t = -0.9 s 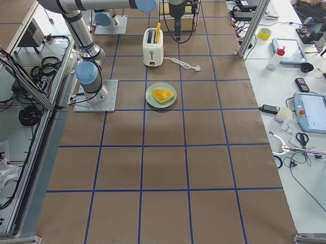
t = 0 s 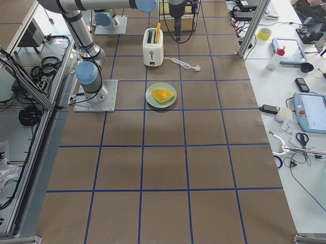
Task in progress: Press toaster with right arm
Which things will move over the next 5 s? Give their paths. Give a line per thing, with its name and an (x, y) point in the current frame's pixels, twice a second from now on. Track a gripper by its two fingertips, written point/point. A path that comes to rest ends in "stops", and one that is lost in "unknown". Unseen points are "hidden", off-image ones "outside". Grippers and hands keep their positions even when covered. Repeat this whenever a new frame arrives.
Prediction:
black gripper: (178, 40)/(179, 40) (166, 38)/(167, 38) (155, 36)/(156, 36) (146, 35)/(147, 35) (149, 43)/(150, 43) (150, 47)/(151, 47) (151, 50)/(152, 50) (151, 51)/(152, 51) (151, 53)/(152, 53) (150, 54)/(151, 54) (150, 57)/(151, 57)

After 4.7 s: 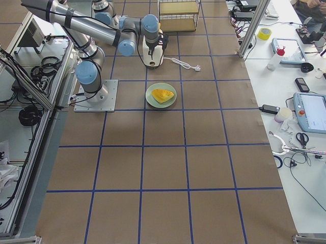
black gripper: (150, 55)/(151, 55) (150, 58)/(151, 58) (149, 60)/(150, 60) (150, 62)/(151, 62) (151, 64)/(152, 64) (155, 59)/(156, 59) (160, 54)/(161, 54) (164, 50)/(165, 50) (169, 46)/(170, 46) (174, 42)/(175, 42) (179, 40)/(180, 40)

